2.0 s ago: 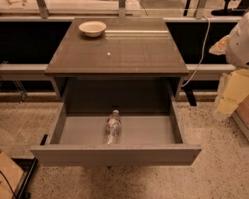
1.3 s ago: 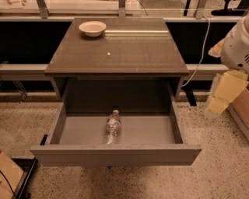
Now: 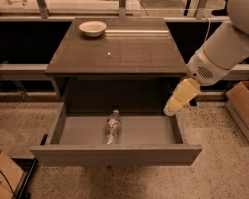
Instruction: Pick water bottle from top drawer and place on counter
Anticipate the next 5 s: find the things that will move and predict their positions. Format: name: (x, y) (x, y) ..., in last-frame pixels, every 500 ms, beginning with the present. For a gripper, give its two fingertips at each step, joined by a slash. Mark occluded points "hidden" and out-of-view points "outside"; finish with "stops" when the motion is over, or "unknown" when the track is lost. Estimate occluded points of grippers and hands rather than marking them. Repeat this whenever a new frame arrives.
clear plastic water bottle: (113, 129) (113, 129) (113, 129) (113, 129) (113, 129) (113, 129) (113, 129) (113, 129) (113, 129) (117, 129) (121, 129)
robot gripper with yellow fingers: (168, 113)/(191, 72) (152, 114)/(176, 82) (145, 115)/(169, 87) (141, 116)/(166, 91) (134, 117)/(164, 97) (128, 117)/(161, 104) (121, 119)/(157, 109) (105, 121)/(145, 116) (93, 126)/(133, 124) (102, 127)/(131, 125) (112, 127)/(130, 126)

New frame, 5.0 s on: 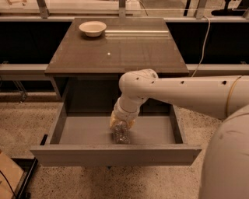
clear plastic water bottle: (121, 129) (127, 125) (137, 120) (149, 109) (153, 83) (146, 58) (131, 37) (121, 36) (116, 38) (116, 39) (113, 43)
robot gripper with yellow fingers: (112, 127)/(130, 126) (118, 122)/(133, 121) (129, 118)/(141, 115) (141, 110)/(151, 106) (144, 85)/(154, 81) (138, 59)/(147, 56) (123, 40)/(132, 37) (113, 39)/(122, 36) (109, 41)/(117, 38) (108, 42)/(117, 39) (105, 44)/(114, 40)

